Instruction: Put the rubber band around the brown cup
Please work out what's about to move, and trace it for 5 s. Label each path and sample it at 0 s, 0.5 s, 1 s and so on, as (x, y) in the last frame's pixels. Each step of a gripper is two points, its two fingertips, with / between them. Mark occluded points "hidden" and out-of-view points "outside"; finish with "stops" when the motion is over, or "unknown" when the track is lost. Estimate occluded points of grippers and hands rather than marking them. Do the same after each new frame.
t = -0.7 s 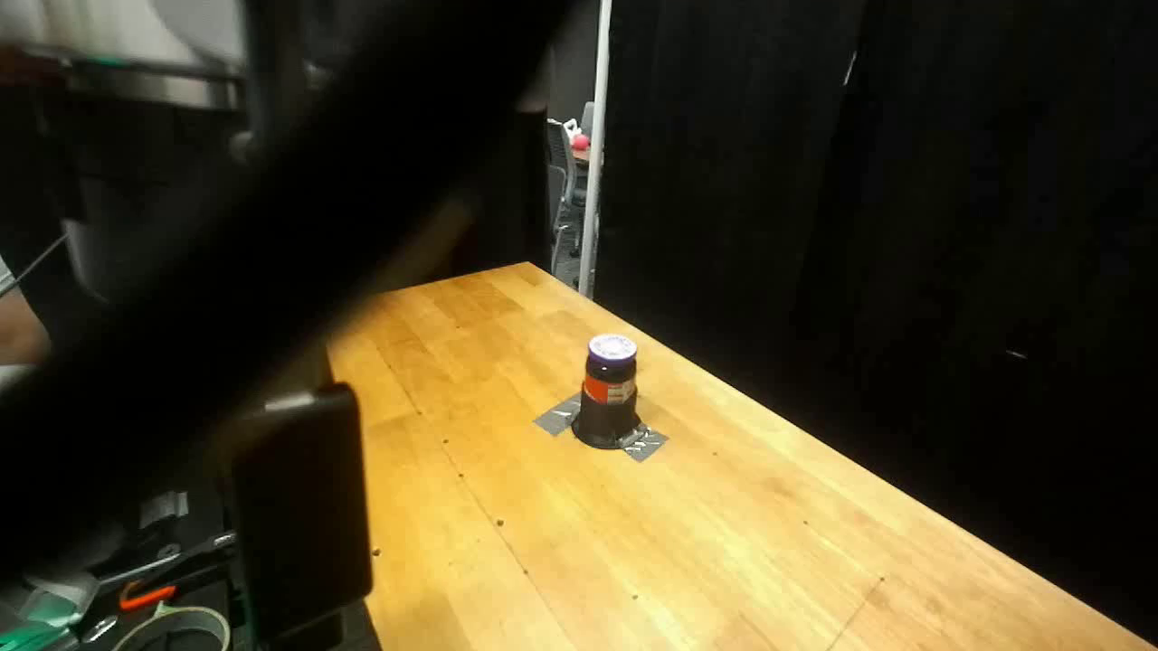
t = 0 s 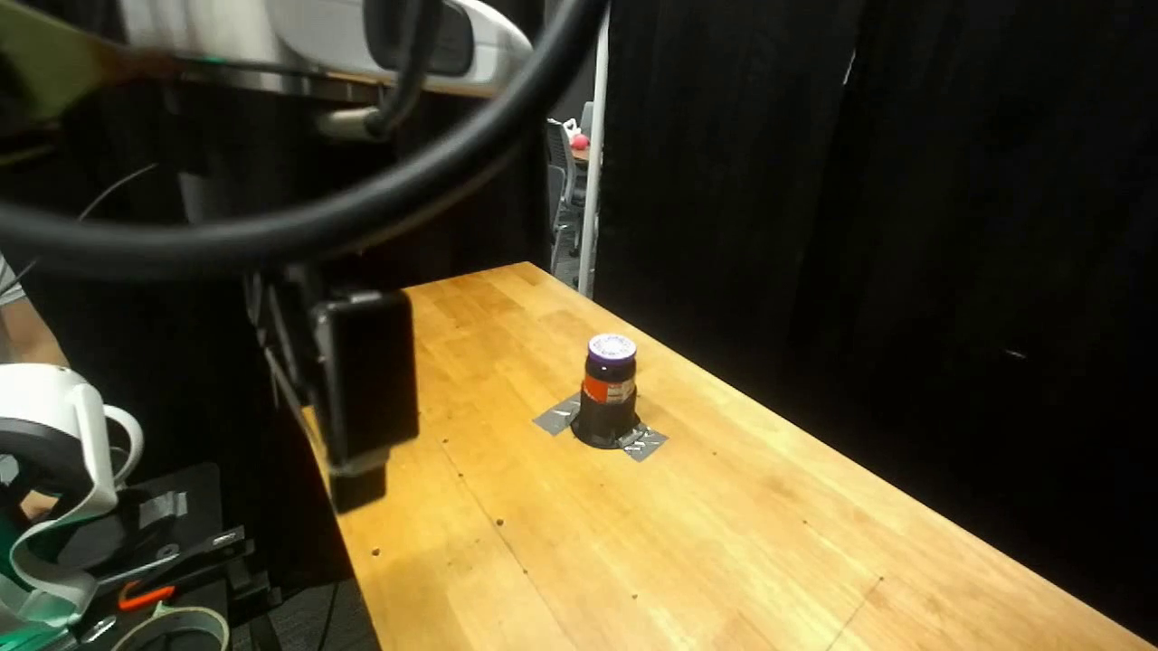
thin rubber band: (326, 423) (425, 378) (525, 334) (600, 310) (627, 327) (637, 342) (630, 354) (622, 365) (616, 371) (609, 372) (601, 373)
gripper: (358, 510)/(301, 416) (454, 325)/(399, 296) (572, 305)/(520, 290) (637, 325)/(587, 309) (666, 348)/(616, 329) (661, 365)/(615, 342) (654, 378)/(611, 352) (647, 383)/(605, 354) (634, 391)/(596, 358) (627, 390)/(590, 357) (613, 404)/(576, 368)

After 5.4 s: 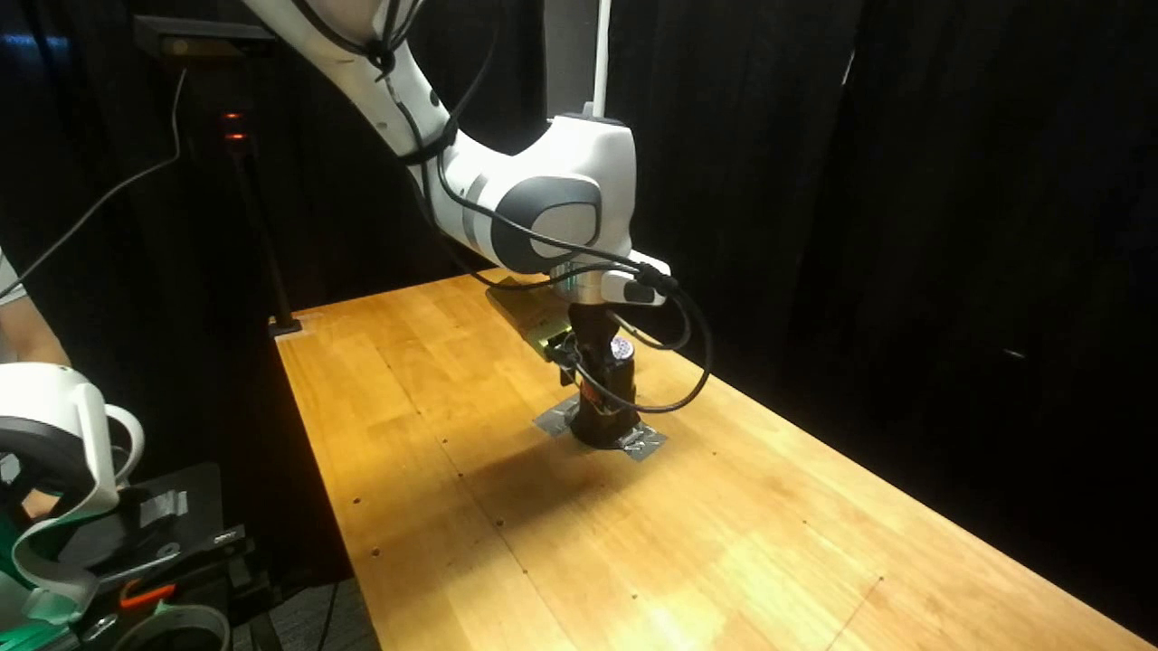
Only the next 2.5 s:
gripper: (604, 421)/(568, 384) (603, 426)/(583, 407) (590, 414)/(589, 413) (575, 398)/(574, 396) (547, 379)/(545, 378) (552, 362)/(551, 361)

